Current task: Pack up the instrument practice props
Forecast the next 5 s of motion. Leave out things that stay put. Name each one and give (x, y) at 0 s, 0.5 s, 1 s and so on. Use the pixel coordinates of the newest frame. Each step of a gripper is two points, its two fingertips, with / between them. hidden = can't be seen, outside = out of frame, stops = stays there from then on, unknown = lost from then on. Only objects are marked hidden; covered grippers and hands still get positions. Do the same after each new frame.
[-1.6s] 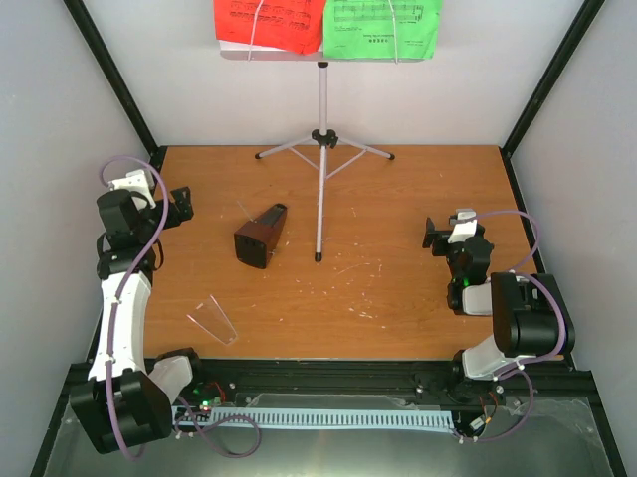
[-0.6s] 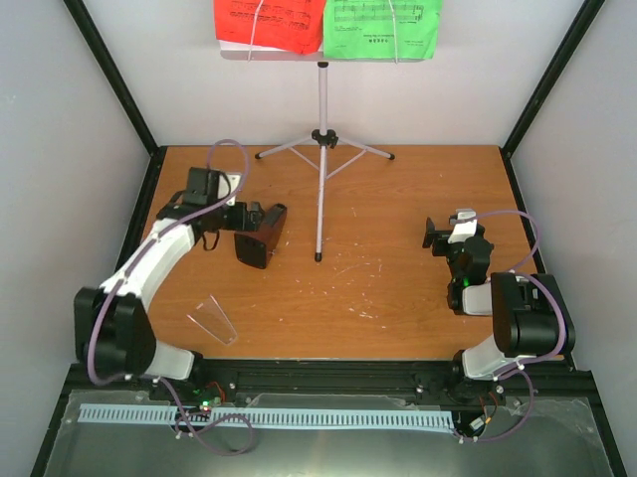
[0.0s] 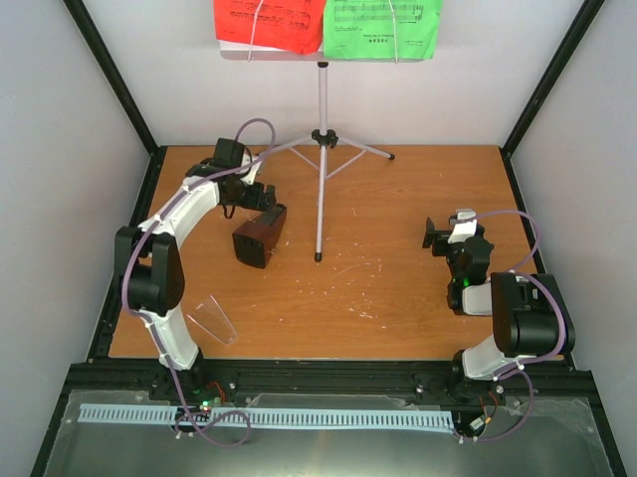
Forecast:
brown wooden metronome: (259, 236) (259, 236) (258, 239) (256, 244) (254, 250) (254, 258) (270, 276) (308, 291) (332, 289) stops
robot's left gripper: (243, 198)/(275, 203) (260, 206)/(289, 213) (263, 212)/(290, 220) (265, 213)/(285, 219) (260, 222)/(280, 227) (252, 223)/(273, 227) (271, 236)/(291, 245) (308, 262)/(325, 278) (339, 258)/(357, 275) (344, 247)/(370, 270) (314, 205)/(341, 224)
robot's right gripper: (427, 219)/(463, 218) (427, 219)/(463, 218) (427, 219)/(463, 218) (427, 220)/(463, 218) (427, 220)/(463, 218) (428, 220)/(464, 220) (434, 193)/(469, 197) (418, 216)/(447, 216) (409, 225)/(440, 222) (405, 225)/(435, 224) (395, 244)/(419, 248)

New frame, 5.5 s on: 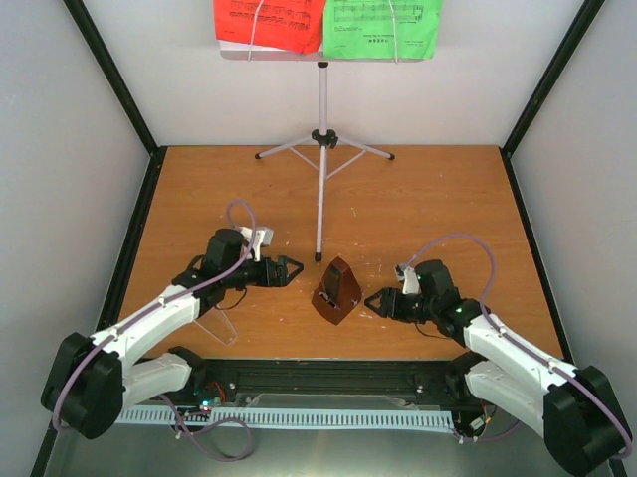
robot's left gripper: (277, 266)/(302, 267) (286, 282)/(308, 281) (295, 266)/(313, 269) (309, 264)/(323, 272) (320, 266)/(330, 276) (328, 268)/(333, 277) (329, 269)/(334, 279) (326, 260)/(333, 273) (330, 253)/(338, 262) (337, 250)/(343, 256) (338, 252)/(345, 258)
robot's right gripper: (366, 302)/(379, 306) (361, 300)/(371, 303) (356, 281)/(377, 275) (341, 280)/(361, 259) (329, 287)/(350, 260) (324, 284)/(347, 259) (326, 281)/(349, 258) (332, 284)/(352, 265) (335, 281)/(353, 265) stops

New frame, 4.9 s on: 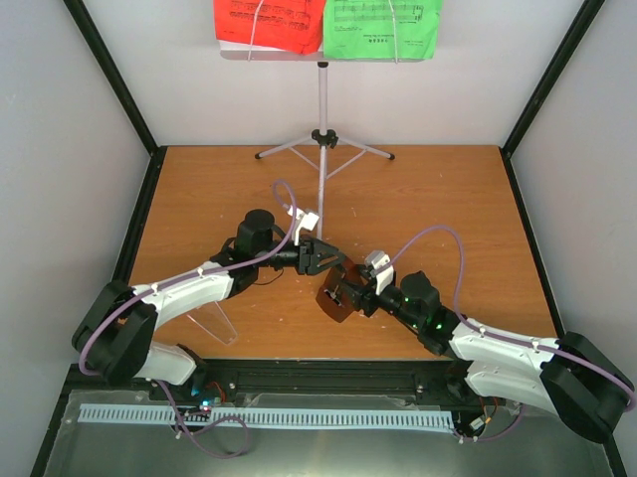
robot's left gripper: (338, 252)/(345, 258) (339, 254)/(345, 260) (340, 254)/(346, 260) (332, 248)/(344, 258) (320, 258)/(333, 280) (339, 262)/(349, 290) (340, 263)/(349, 286) (340, 264)/(347, 282) stops
robot's right gripper: (339, 281)/(354, 267) (339, 280)/(354, 267) (339, 276)/(356, 264) (339, 279)/(365, 260) (373, 255)/(406, 244) (383, 257)/(414, 252) stops

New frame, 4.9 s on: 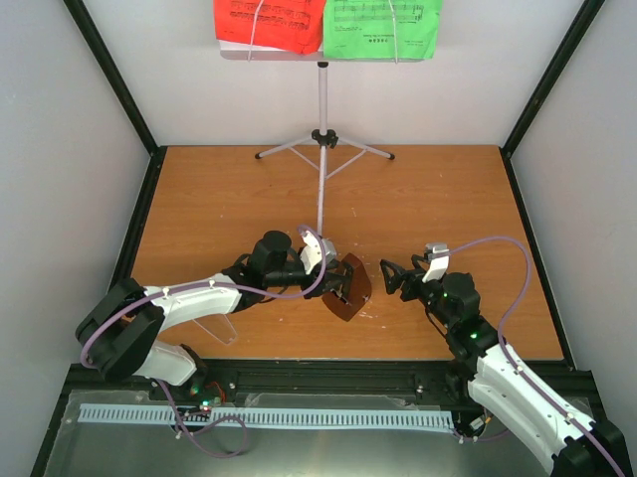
robot's left gripper: (340, 266)/(347, 279) (336, 261)/(347, 285) (317, 286)/(328, 303) (325, 281)/(335, 297) (326, 286)/(336, 301) (318, 281)/(332, 295) (239, 283)/(268, 271) (213, 307)/(241, 285) (213, 307)/(232, 292) (215, 309)/(228, 299) (219, 307)/(226, 302)
robot's right gripper: (383, 261)/(412, 257) (383, 262)/(413, 259) (379, 286)/(398, 290) (372, 293)/(382, 295) (365, 278)/(374, 280) (361, 264)/(380, 266) (378, 253)/(408, 256) (381, 258)/(412, 261) stops

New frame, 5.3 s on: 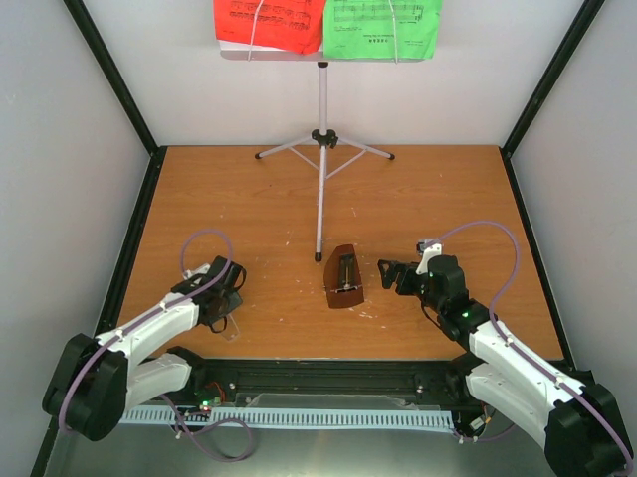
clear plastic metronome cover: (219, 317) (233, 303) (259, 288) (281, 278) (285, 278) (288, 282) (288, 283) (288, 285) (302, 295) (334, 308) (361, 290)
robot's left gripper: (223, 303)/(224, 302) (236, 286)/(237, 286) (270, 268)/(271, 267) (288, 267)/(288, 267) (290, 261)/(290, 261) (291, 266)/(291, 266) (291, 268)/(291, 267) (291, 268)/(291, 267) (270, 270)/(284, 247) (274, 272)/(290, 269) (306, 277)/(317, 286)
robot's right gripper: (380, 262)/(411, 264) (387, 259)/(419, 261) (387, 245)/(420, 236) (343, 254)/(369, 219) (296, 314)/(310, 267) (281, 318)/(294, 279) (279, 304)/(289, 278) (278, 300)/(286, 279) (289, 306)/(300, 282) (326, 316)/(341, 298) (361, 285)/(381, 278)

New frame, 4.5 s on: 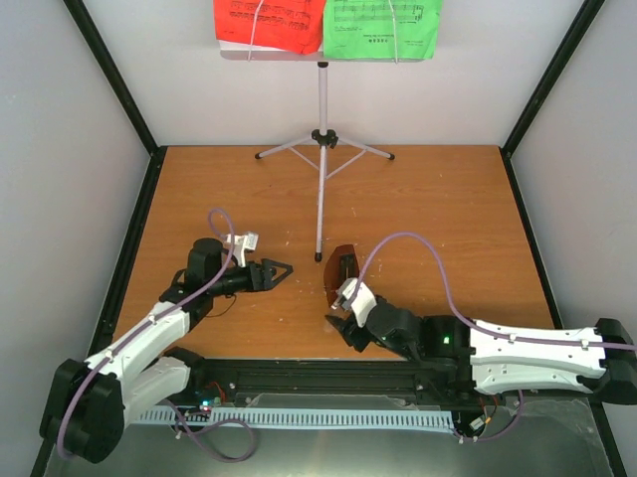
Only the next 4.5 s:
clear plastic metronome cover: (336, 309) (362, 290) (367, 281) (373, 273) (373, 267) (364, 266) stops
robot's left gripper: (276, 271)/(292, 269) (308, 279)/(319, 288) (325, 294)/(335, 305) (334, 293)/(344, 304) (332, 276)/(346, 288) (285, 203)/(305, 209) (261, 208)/(289, 218) (254, 200)/(284, 212) stops
robot's right gripper: (328, 314)/(344, 297) (362, 285)/(382, 278) (367, 279)/(387, 274) (369, 267)/(390, 263) (371, 265)/(392, 259) (352, 270)/(370, 258) (348, 269)/(365, 257) (352, 271)/(370, 258) stops

